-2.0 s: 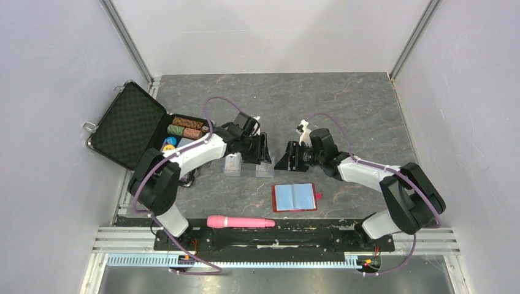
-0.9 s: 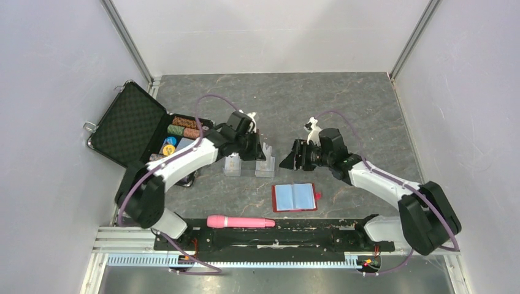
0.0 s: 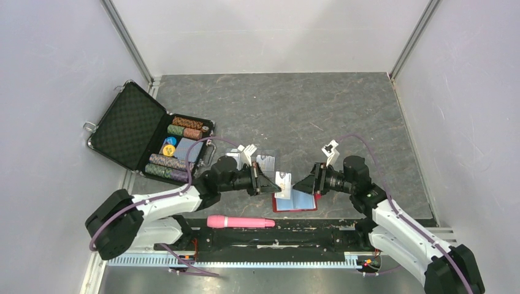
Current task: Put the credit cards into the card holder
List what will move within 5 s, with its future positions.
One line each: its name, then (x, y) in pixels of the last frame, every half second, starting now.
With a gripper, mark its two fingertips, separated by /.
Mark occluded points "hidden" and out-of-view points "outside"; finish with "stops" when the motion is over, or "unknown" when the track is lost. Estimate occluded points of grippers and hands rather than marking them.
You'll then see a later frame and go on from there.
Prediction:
white credit card: (283, 185) (285, 192) (287, 195) (290, 195) (293, 194) (295, 194) (298, 195) (298, 197) (297, 198) (302, 197) (306, 197)
robot's left gripper: (281, 189)/(281, 189) (283, 195)/(283, 195) (286, 199)/(286, 199) (290, 198)/(290, 198) (294, 196)/(294, 196) (294, 197)/(294, 197) (297, 199)/(297, 199) (293, 201)/(299, 200) (285, 199)/(299, 199) (296, 198)/(307, 198) (300, 199)/(311, 199)
robot's right gripper: (293, 186)/(300, 185) (312, 191)/(323, 190) (318, 198)/(322, 198) stops

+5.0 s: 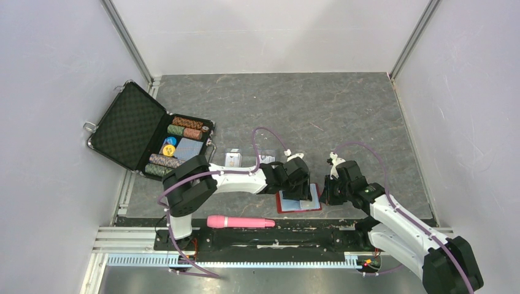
robot's left gripper: (300, 199)/(311, 199) (289, 199)/(304, 201) (285, 188)/(300, 190) (249, 164)/(260, 159) (244, 165)/(254, 163) (253, 172)/(264, 170) (263, 173)/(273, 172) (257, 172)/(270, 172) (260, 171)/(268, 171) stops
robot's right gripper: (319, 199)/(319, 199) (319, 199)/(319, 199) (309, 185)/(325, 183) (295, 175)/(311, 173) (279, 173)/(292, 173) (271, 172)/(281, 173) (271, 177)/(275, 178) (270, 175)/(276, 176) (270, 166)/(283, 165) (275, 169)/(280, 168) (275, 169)/(279, 168)

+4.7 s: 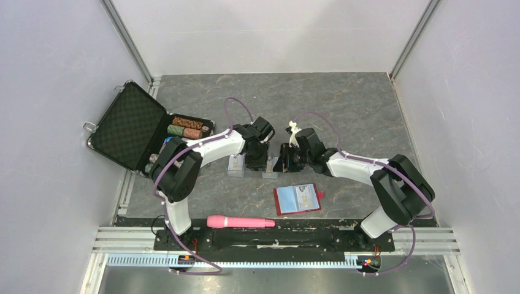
white credit card: (271, 166) (271, 166) (271, 165) (271, 164) (271, 163) (270, 158) (274, 162) (281, 171) (283, 171) (287, 171) (299, 185)
robot's left gripper: (259, 171)/(265, 171) (264, 170)/(264, 170) (265, 170)/(265, 170) (266, 168)/(267, 168) (271, 164)/(273, 164) (272, 166)/(272, 166) (269, 165)/(269, 165) (279, 174)/(279, 174) (279, 176)/(279, 176) (277, 179)/(281, 178) (263, 200)/(271, 198)
robot's right gripper: (275, 169)/(279, 169) (275, 169)/(279, 169) (275, 169)/(279, 169) (275, 169)/(279, 169) (275, 169)/(279, 169) (276, 169)/(284, 168) (280, 166)/(294, 162) (290, 172)/(293, 171) (289, 171)/(289, 171) (286, 174)/(286, 174) (304, 188)/(304, 188)

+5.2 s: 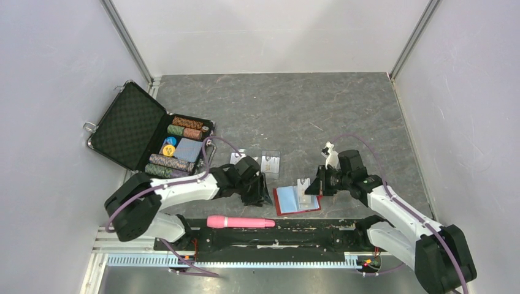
white credit card: (304, 192) (302, 196) (300, 199) (298, 201) (299, 201) (302, 197) (304, 196) (303, 197) (305, 194) (306, 190) (305, 196)
robot's left gripper: (263, 204)/(271, 203) (270, 204)/(274, 204) (275, 204)/(275, 204) (275, 204)/(275, 204) (275, 204)/(275, 204) (277, 204)/(277, 204) (277, 204)/(277, 204) stops
robot's right gripper: (306, 192)/(306, 192) (304, 198)/(304, 198) (300, 199)/(300, 199) (299, 201)/(299, 201) (299, 203)/(299, 203) (303, 196)/(303, 196) (305, 195)/(305, 195) (304, 199)/(304, 199) (307, 193)/(307, 193) (308, 190)/(308, 190) (304, 198)/(304, 198)

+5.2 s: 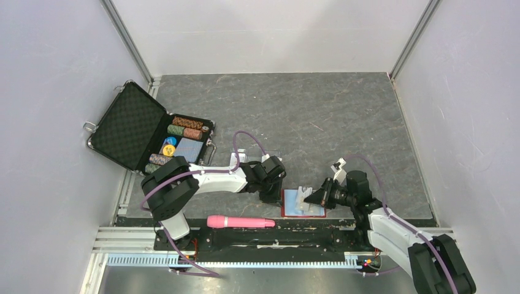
robot's left gripper: (281, 205)/(281, 205) (281, 205)/(281, 205) (282, 205)/(282, 205) (282, 205)/(282, 205) (283, 205)/(283, 205) (282, 205)/(282, 205) (279, 204)/(279, 204) (280, 202)/(280, 202) (281, 203)/(281, 203) (275, 201)/(275, 201) (287, 201)/(293, 201)
robot's right gripper: (304, 200)/(304, 200) (305, 204)/(305, 204) (306, 202)/(306, 202) (307, 204)/(307, 204) (305, 205)/(305, 205) (299, 204)/(300, 205) (295, 200)/(302, 200) stops

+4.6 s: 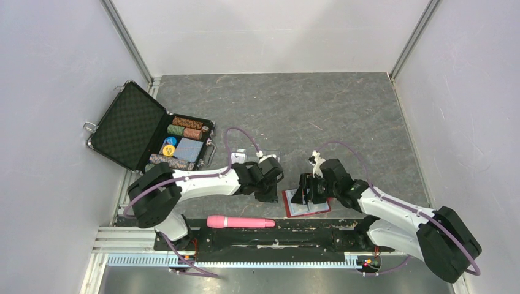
robot's left gripper: (276, 201)/(277, 201) (288, 201)/(294, 201) (280, 204)/(285, 203) (282, 205)/(287, 205) (287, 206)/(291, 206) (285, 205)/(288, 205) (281, 204)/(285, 204) (297, 198)/(303, 198) (299, 204)/(299, 204) stops
robot's right gripper: (292, 200)/(303, 199) (296, 201)/(312, 199) (308, 199)/(319, 197) (318, 196)/(332, 194) (318, 198)/(322, 197) (313, 199)/(314, 199) (317, 194)/(327, 193) (317, 195)/(321, 195) (316, 197)/(322, 197) (313, 197)/(317, 197) (312, 192)/(321, 192)

